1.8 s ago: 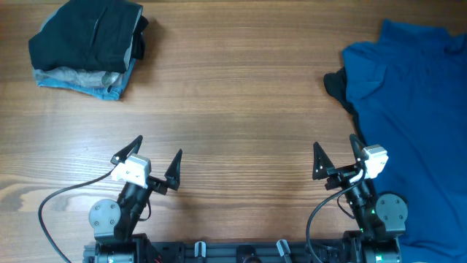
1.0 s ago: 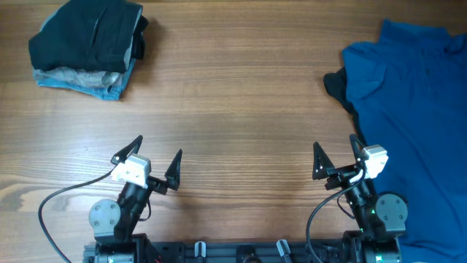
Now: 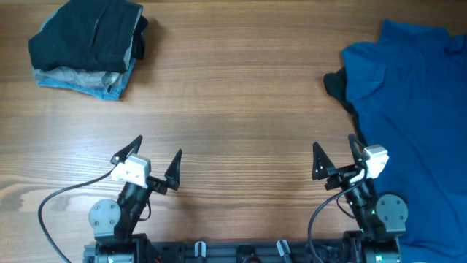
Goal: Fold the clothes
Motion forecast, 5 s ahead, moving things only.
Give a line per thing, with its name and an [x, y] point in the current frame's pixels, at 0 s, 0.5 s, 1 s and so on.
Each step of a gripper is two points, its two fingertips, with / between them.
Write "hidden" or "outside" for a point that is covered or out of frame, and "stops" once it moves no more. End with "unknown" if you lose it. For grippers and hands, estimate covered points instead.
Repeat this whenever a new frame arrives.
blue polo shirt: [417, 130] [417, 130] [417, 130] [417, 131] [417, 131] [386, 133] [306, 145] [303, 145] [286, 141] [265, 142] [267, 142]
loose black garment: [413, 130] [413, 130] [413, 130] [413, 130] [413, 130] [413, 130] [412, 129] [411, 128] [407, 126] [398, 121] [398, 121]
robot's left gripper: [141, 136]/[178, 149] [135, 137]/[173, 147] [130, 103]/[166, 101] [147, 105]/[178, 102] [149, 105]/[179, 102] [85, 81]/[135, 84] [104, 94]/[142, 97] [235, 92]/[235, 92] [166, 95]/[166, 95] [212, 85]/[214, 86] [212, 92]/[218, 93]
robot's right gripper: [316, 144]/[349, 136] [316, 125]/[346, 127] [354, 55]/[378, 69] [371, 69]/[383, 81] [367, 77]/[367, 77] [226, 75]/[227, 75] [269, 81]/[296, 83] [346, 77]/[364, 88] [346, 85]/[368, 96] [373, 79]/[373, 79] [432, 72]/[459, 90]

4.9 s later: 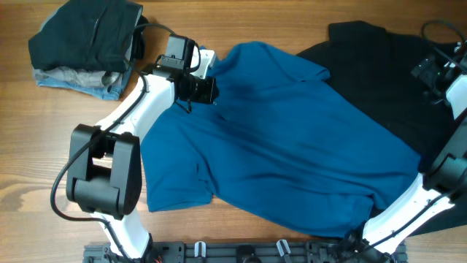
blue polo shirt: [266, 142] [274, 141] [303, 137] [295, 136] [264, 132] [266, 129] stops
loose black garment: [398, 121] [404, 124] [426, 137] [422, 137] [409, 137] [423, 152] [423, 153] [423, 153] [425, 145] [430, 131] [437, 121]
robot's left gripper: [212, 92]/[218, 93] [211, 89]/[220, 91] [216, 84]/[230, 86] [242, 88]/[242, 88] [171, 93]/[171, 93] [177, 84]/[186, 82] [218, 103]/[229, 104] [217, 106]/[229, 107] [214, 110]/[233, 112] stops
robot's right gripper: [423, 68]/[447, 89] [444, 96]/[445, 97] outside [400, 73]/[407, 80] [397, 104]/[400, 107] outside [392, 105]/[392, 106] [434, 69]/[440, 78] [436, 137]/[444, 165] outside [434, 117]/[435, 117]

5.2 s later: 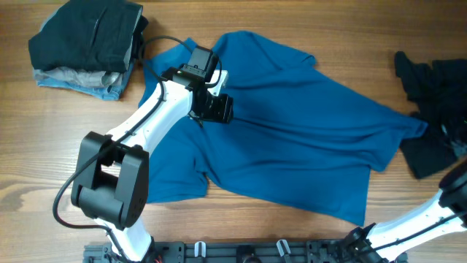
blue polo shirt: [265, 126] [265, 126] [265, 126] [265, 126] [262, 121] [260, 117] [258, 114] [258, 114] [271, 118] [274, 120] [274, 121]
loose black garment: [439, 117] [442, 118] [442, 125] stops
robot's left gripper: [212, 114]/[232, 117] [209, 110]/[230, 113] [204, 112]/[220, 112] [204, 73]/[212, 74] [153, 67]/[167, 64] [185, 78]/[203, 77] [190, 75]/[215, 75] [172, 84]/[202, 84] [163, 87]/[196, 90] [155, 119]/[166, 119] [180, 175]/[180, 175]
robot's right gripper: [449, 140]/[449, 140] [452, 79]/[454, 94] [327, 69]/[339, 73] [322, 87]/[338, 94] [348, 101]/[372, 113] [361, 88]/[362, 88] [376, 61]/[398, 75] [360, 132]/[382, 151] [387, 160]/[387, 160] [395, 133]/[413, 152] [387, 118]/[404, 139]

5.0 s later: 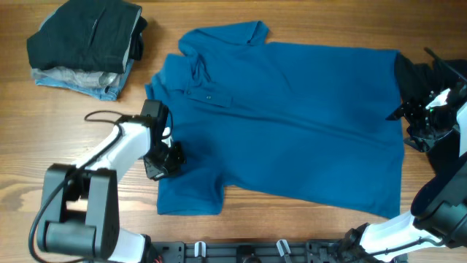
robot's left gripper: [180, 175]/[180, 175] [173, 184]/[173, 184] [135, 145]/[146, 132] [141, 115]/[161, 110] [142, 123]/[165, 121] [150, 128]/[161, 128] [153, 127]/[153, 127] [150, 129]/[151, 128] [149, 129]/[151, 129] [148, 129]/[151, 128] [144, 127]/[156, 125]
robot's right gripper: [387, 118]/[404, 139] [388, 118]/[404, 139] [387, 117]/[405, 138] [379, 115]/[397, 136] [377, 115]/[396, 137] [376, 116]/[395, 138] [390, 125]/[412, 152] [390, 151]/[406, 171] [393, 146]/[400, 155] [393, 159]/[395, 162] [397, 163]/[397, 163]

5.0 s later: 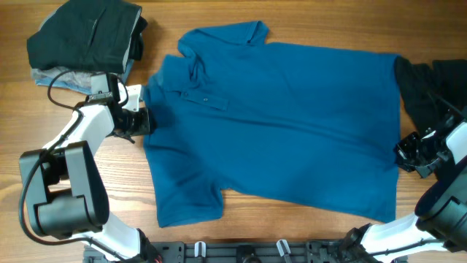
robot's left gripper: [144, 127]/[156, 125] [143, 122]/[160, 120] [152, 124]/[155, 124] [150, 119]/[150, 119] [149, 115]/[149, 115] stops
robot's right gripper: [397, 163]/[397, 163] [399, 164]/[399, 165] [399, 164]/[399, 165] [398, 165]/[399, 165] [394, 157]/[407, 173] [393, 164]/[393, 164] [390, 165]/[394, 171] [393, 166]/[403, 180] [390, 165]/[395, 173] [386, 168]/[391, 176] [392, 169]/[392, 169]

